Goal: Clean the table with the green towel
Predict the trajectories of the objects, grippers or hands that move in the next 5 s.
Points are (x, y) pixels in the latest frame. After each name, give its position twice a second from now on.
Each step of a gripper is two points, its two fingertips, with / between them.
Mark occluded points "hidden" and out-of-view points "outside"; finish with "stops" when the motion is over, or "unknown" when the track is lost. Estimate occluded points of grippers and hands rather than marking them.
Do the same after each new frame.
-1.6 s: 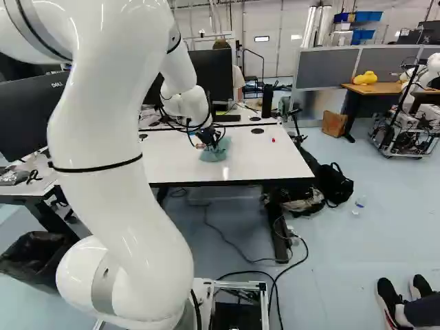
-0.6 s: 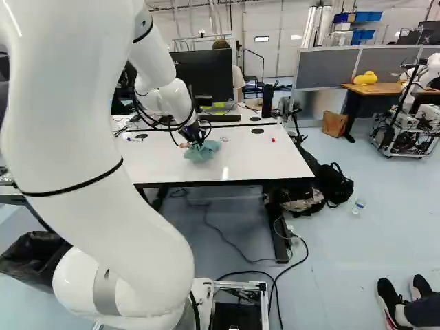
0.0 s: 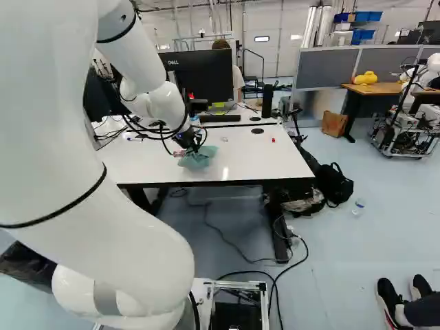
green towel: (197, 157) (197, 159) (197, 160) (198, 152) (199, 143) (204, 135) (210, 131) (215, 128) stops
robot's right gripper: (198, 154)/(200, 154) (196, 160)/(198, 160) (196, 159)/(198, 159) (198, 147)/(200, 147) (199, 134)/(201, 135) (205, 129)/(207, 129) (213, 126)/(214, 126) (217, 122)/(219, 122) (216, 119)/(218, 119) (218, 118)/(219, 118) (219, 123)/(220, 123)

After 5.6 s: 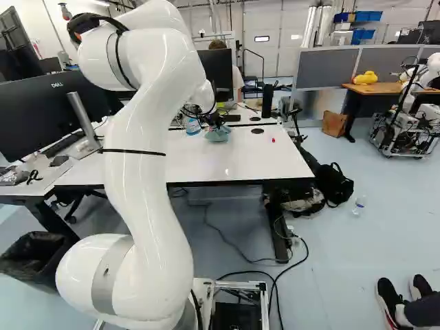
green towel: (218, 134) (218, 136) (218, 137) (218, 137) (223, 137) (226, 136) (223, 134) (218, 136) (218, 140) (224, 140) (226, 138)
robot's right gripper: (219, 130)/(221, 130) (219, 133)/(221, 133) (219, 137)/(220, 137) (218, 140)/(220, 140) (226, 139)/(228, 139) (230, 137)/(232, 137) (223, 136)/(225, 136) (217, 139)/(219, 139) (219, 142)/(221, 142) (228, 142)/(229, 142) (229, 138)/(231, 138)

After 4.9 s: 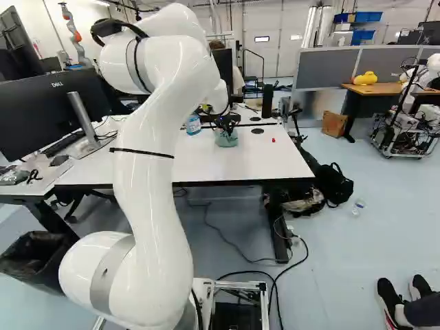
green towel: (227, 138) (223, 135) (219, 136) (216, 140) (216, 141) (208, 138) (202, 138) (201, 142) (200, 144) (199, 143) (194, 137)
robot's right gripper: (230, 139)/(231, 139) (225, 136)/(227, 136) (219, 138)/(220, 138) (217, 142)/(219, 142) (217, 142)/(218, 142) (208, 136)/(210, 136) (204, 135)/(205, 135) (202, 139)/(204, 139) (201, 142)/(203, 142) (201, 142)/(203, 142) (196, 134)/(198, 134)

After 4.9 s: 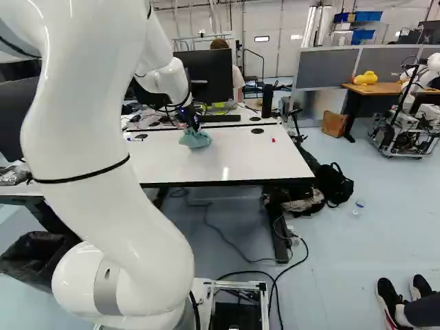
green towel: (195, 139) (188, 131) (181, 129) (175, 127) (173, 129) (174, 137) (175, 144) stops
robot's right gripper: (198, 135)/(200, 136) (190, 126)/(192, 126) (183, 124)/(185, 124) (178, 122)/(180, 122) (174, 120)/(176, 120) (166, 119)/(183, 119) (163, 119)/(187, 118) (169, 119)/(193, 119) (175, 121)/(200, 121) (178, 124)/(204, 124) (180, 128)/(207, 128)

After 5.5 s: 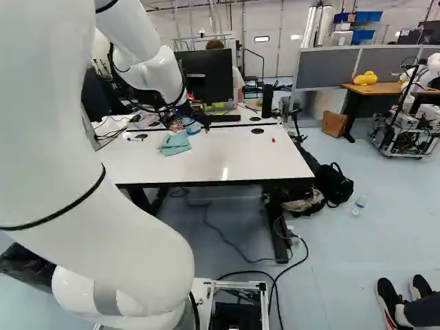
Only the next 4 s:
robot's right gripper: (181, 132)/(209, 133) (181, 133)/(210, 134) (182, 135)/(211, 136) (185, 138)/(213, 138) (187, 142)/(215, 142) (189, 147)/(218, 148) (189, 152)/(218, 152) (189, 155)/(219, 155) (188, 157)/(218, 158)

